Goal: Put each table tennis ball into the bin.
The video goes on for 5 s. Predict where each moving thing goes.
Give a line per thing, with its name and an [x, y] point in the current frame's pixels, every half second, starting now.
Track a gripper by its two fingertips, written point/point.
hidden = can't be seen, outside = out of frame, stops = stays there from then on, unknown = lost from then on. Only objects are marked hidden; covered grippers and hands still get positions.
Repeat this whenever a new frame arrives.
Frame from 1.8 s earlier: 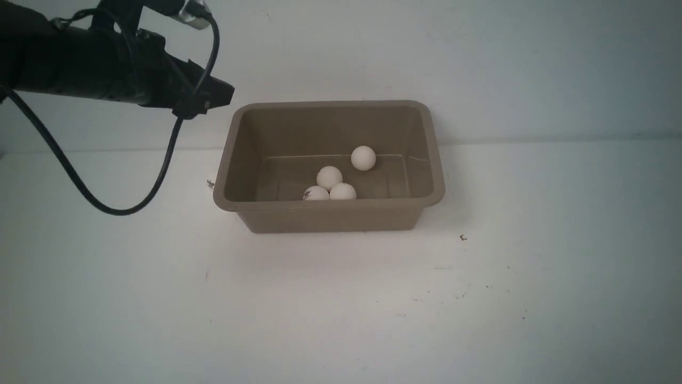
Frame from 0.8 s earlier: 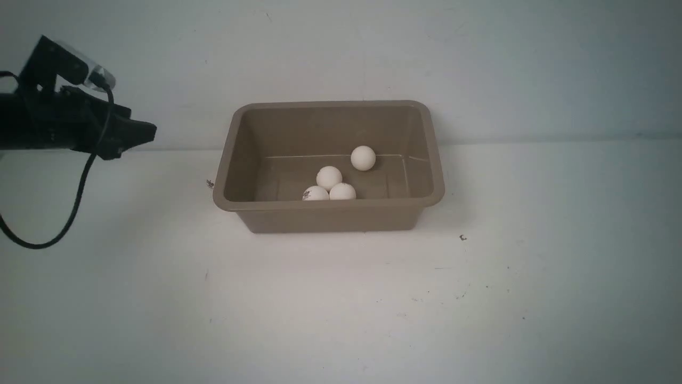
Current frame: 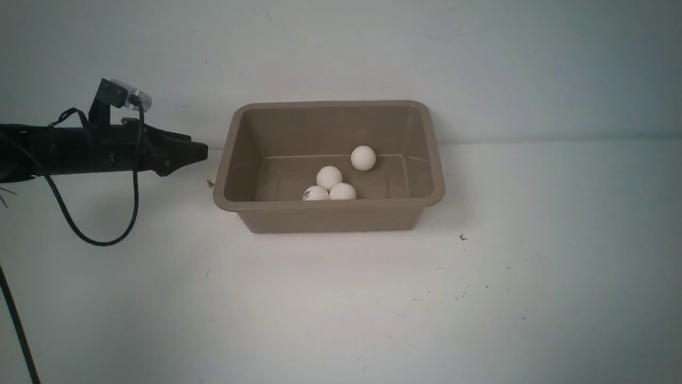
white table tennis ball: hidden hidden hidden hidden hidden hidden [275, 155] [294, 175] [305, 180] [308, 181] [310, 183]
robot's left gripper: [196, 144]/[208, 151] [210, 152]/[226, 160] [212, 160]/[229, 169] [216, 176]/[230, 184] [214, 154]/[227, 162] [230, 113]/[241, 124] [281, 133]/[293, 153] [161, 115]/[178, 129] [156, 147]/[162, 170] [214, 185]/[216, 209] [223, 183]/[230, 205]

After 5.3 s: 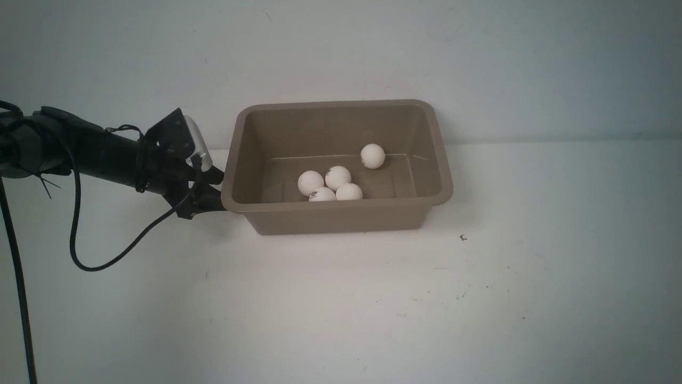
white table tennis ball: hidden hidden hidden [222, 128] [251, 156] [277, 180] [285, 187] [288, 191] stops
robot's left gripper: [227, 182]/[236, 203] [232, 179]/[241, 200] [230, 182]/[236, 196] [220, 119]/[227, 133] [274, 142]/[281, 160] [221, 45]/[243, 70] outside outside outside outside outside

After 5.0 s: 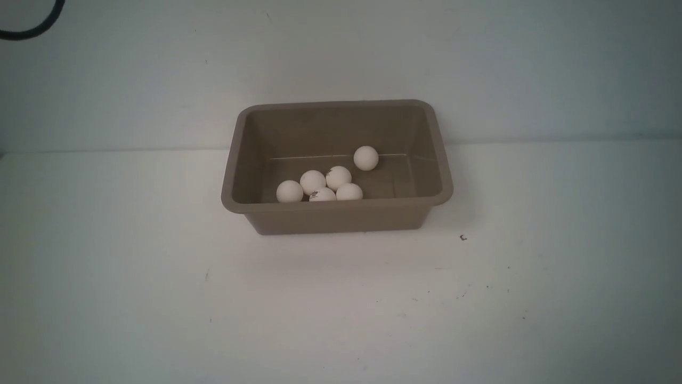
robot's left gripper: outside outside outside outside outside/[1, 257] outside/[28, 342] outside/[40, 354] outside outside stops

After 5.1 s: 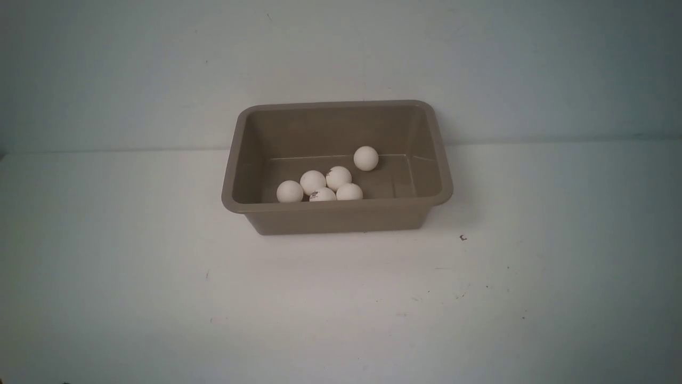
robot's right gripper: outside outside outside outside outside [678, 383]/outside outside stops

